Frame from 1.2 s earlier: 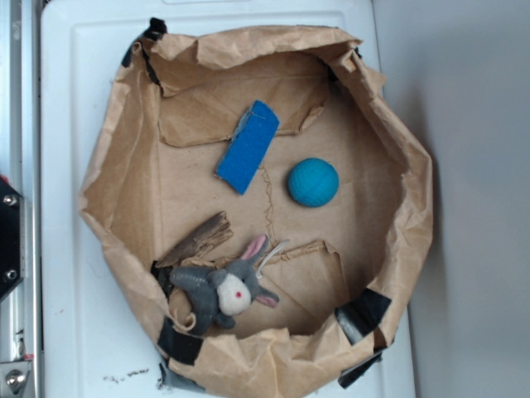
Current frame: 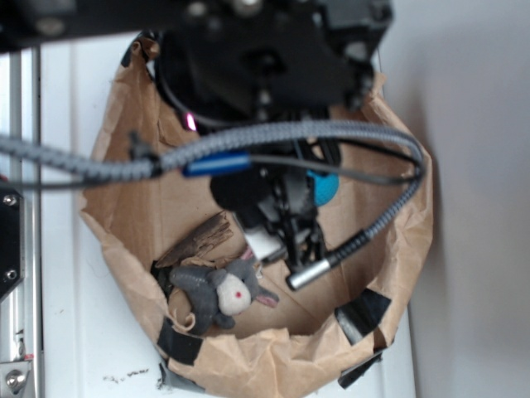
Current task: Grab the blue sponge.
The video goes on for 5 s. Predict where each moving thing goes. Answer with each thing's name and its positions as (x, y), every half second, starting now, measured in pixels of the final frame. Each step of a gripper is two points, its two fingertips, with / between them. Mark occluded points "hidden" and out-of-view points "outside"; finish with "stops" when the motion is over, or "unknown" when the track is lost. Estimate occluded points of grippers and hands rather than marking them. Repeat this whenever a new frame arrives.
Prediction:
blue sponge: hidden hidden (247, 148) (247, 148) (247, 148) (249, 149) hidden hidden (247, 173) stops
black robot gripper: (272, 252)/(291, 207) (233, 279)/(249, 235) (245, 287)/(259, 239) (286, 224)/(300, 184) (307, 183)/(320, 147) (308, 202)/(318, 160) (298, 211)/(311, 164) (296, 216)/(307, 169) (293, 217)/(303, 170) (288, 212)/(297, 167) (284, 226)/(296, 177)

